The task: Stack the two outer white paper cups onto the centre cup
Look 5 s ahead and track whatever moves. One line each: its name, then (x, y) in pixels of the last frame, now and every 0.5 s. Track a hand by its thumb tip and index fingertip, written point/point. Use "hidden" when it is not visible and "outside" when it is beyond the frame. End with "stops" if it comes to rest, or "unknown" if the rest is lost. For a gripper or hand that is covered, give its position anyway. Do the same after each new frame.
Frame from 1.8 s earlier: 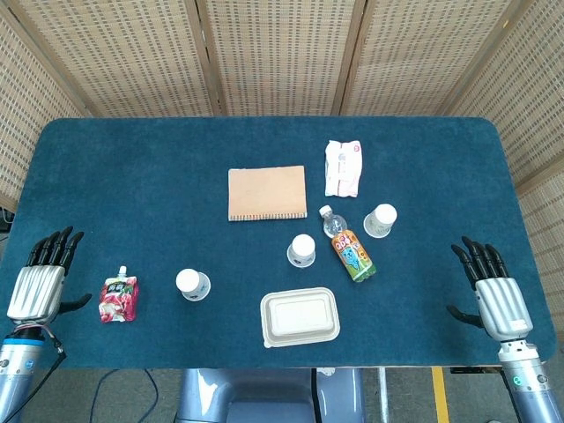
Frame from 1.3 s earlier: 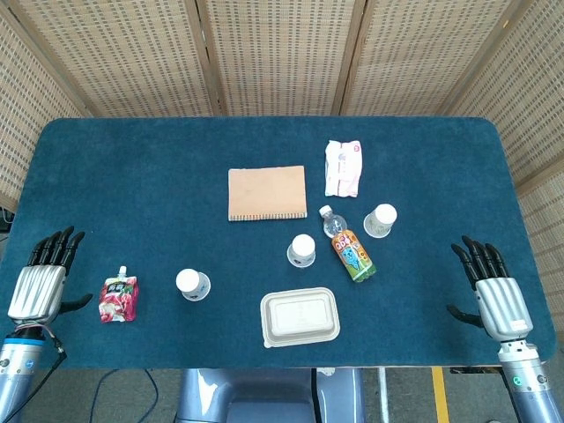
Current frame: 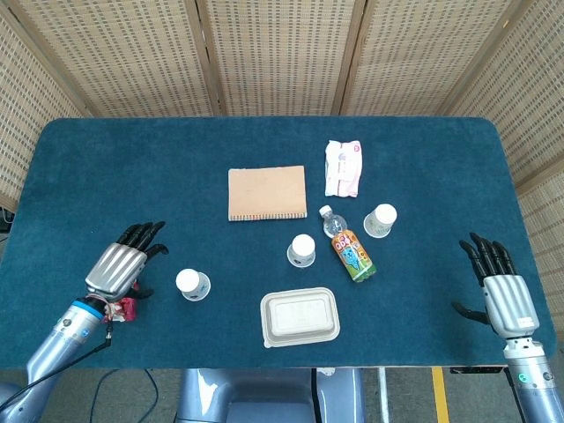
white paper cup: (193, 285) (193, 285) (194, 282) (201, 273) (230, 247) (273, 238) (293, 240) (301, 247) stops
left robot hand: (153, 292)/(167, 252) (175, 295)/(191, 258) (183, 293)/(197, 261) (192, 284)/(204, 257) (219, 260)/(231, 230) (263, 250)/(275, 220) (282, 251)/(297, 222) (287, 256)/(311, 210) (233, 246)/(249, 189) (163, 260)/(165, 200) (92, 282)/(80, 219)
right robot hand: (452, 303)/(460, 241) (455, 301)/(465, 239) (457, 300)/(469, 238) (460, 298)/(473, 236) (466, 295)/(481, 233) (471, 292)/(487, 231) (476, 290)/(495, 229) (480, 288)/(500, 228) (475, 289)/(494, 229) (446, 278)/(455, 223) (412, 263)/(408, 216)

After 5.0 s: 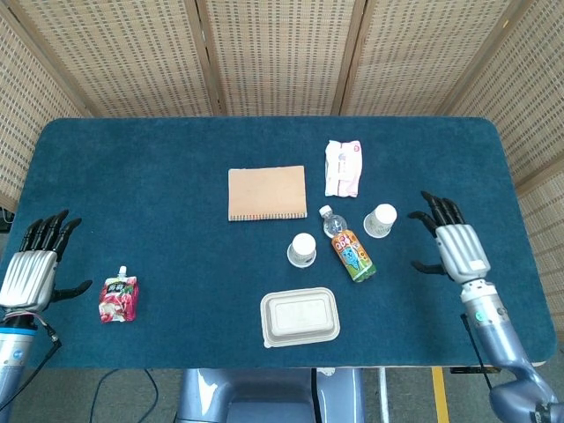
white paper cup: (380, 221) (380, 221) (380, 221) (380, 221) (378, 220) (372, 215) (348, 229) (317, 245) (307, 245) (303, 245) (302, 247)
right robot hand: (412, 263)/(408, 216) (373, 233)/(368, 196) (387, 228)/(381, 194) (395, 232)/(388, 199) (385, 228)/(382, 202) (380, 224)/(378, 197) (358, 239)/(355, 210) (330, 258)/(322, 227) (320, 256)/(310, 226) (328, 259)/(313, 217) (378, 273)/(369, 217)

